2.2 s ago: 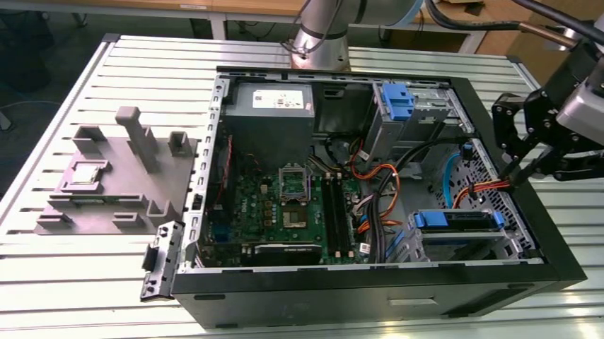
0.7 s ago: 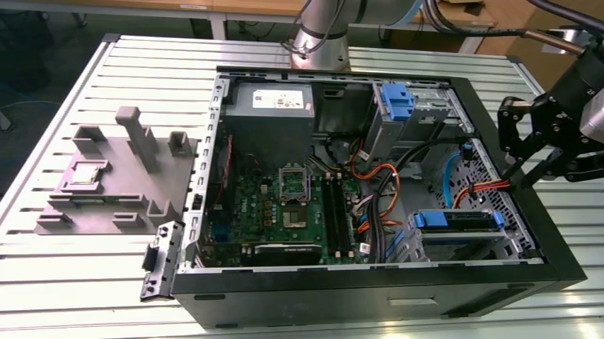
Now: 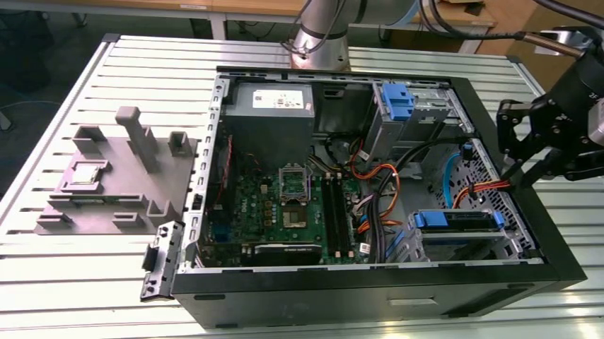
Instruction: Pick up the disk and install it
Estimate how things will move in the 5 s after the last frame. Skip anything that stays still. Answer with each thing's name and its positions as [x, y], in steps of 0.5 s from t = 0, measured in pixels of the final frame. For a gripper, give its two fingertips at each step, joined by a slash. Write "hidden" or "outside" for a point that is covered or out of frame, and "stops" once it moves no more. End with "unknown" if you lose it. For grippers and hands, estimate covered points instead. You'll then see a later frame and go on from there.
gripper: [507, 176]/[525, 183] [505, 177]/[522, 184] [504, 178]/[521, 185] [507, 180]/[518, 183] [510, 185]/[521, 189] [510, 187]/[521, 190] [511, 187]/[521, 190] [513, 188]/[519, 190] [513, 187]/[519, 189] [509, 187]/[515, 189] [504, 187]/[510, 189]

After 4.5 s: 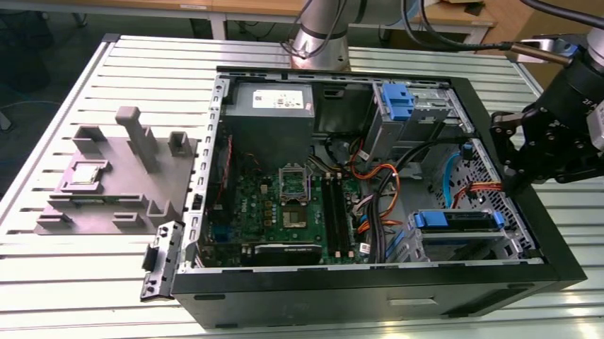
gripper: [509, 187]/[515, 189] [504, 187]/[510, 189] [503, 187]/[509, 189] [504, 188]/[510, 190] [504, 188]/[510, 190] [504, 188]/[510, 190] [504, 188]/[510, 191] [501, 189]/[507, 192] [495, 189]/[501, 192] stops

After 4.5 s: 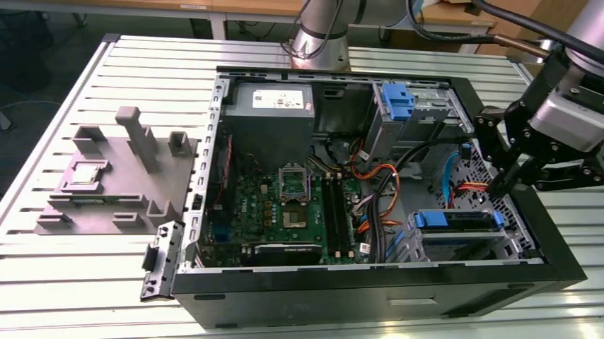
gripper: [494, 190]/[500, 193] [494, 191]/[499, 194] [493, 191]/[498, 195] [492, 192]/[497, 196] [491, 193]/[496, 197] [490, 194]/[494, 199] [485, 195]/[489, 199] [482, 195]/[486, 200] stops

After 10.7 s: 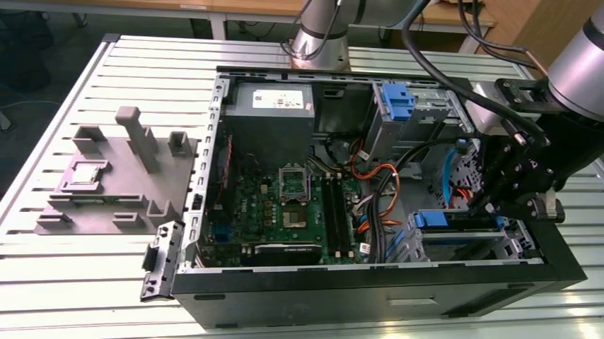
gripper: [478, 208]/[480, 213] [476, 210]/[478, 215] [476, 211]/[478, 215] [475, 208]/[479, 216] [479, 203]/[483, 213] [481, 207]/[482, 208] [482, 207]/[482, 207] [482, 207]/[482, 207] [481, 207]/[482, 207] [480, 206]/[480, 206] [485, 200]/[485, 200]

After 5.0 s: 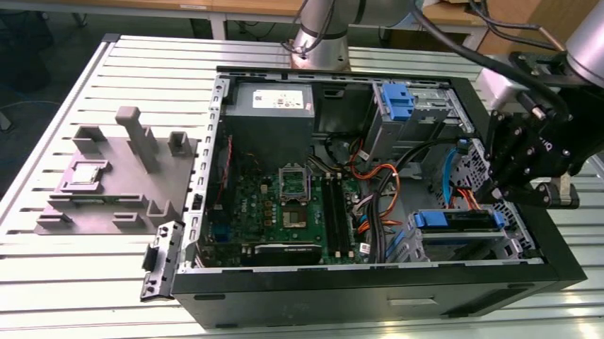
gripper: [485, 200]/[485, 200] [488, 192]/[488, 192] [486, 185]/[486, 185] [482, 177]/[482, 177] [478, 171]/[478, 171] [476, 163]/[476, 163] [474, 155]/[474, 155] [471, 150]/[471, 150] [466, 146]/[466, 146] [464, 142]/[464, 142] [464, 140]/[464, 140]

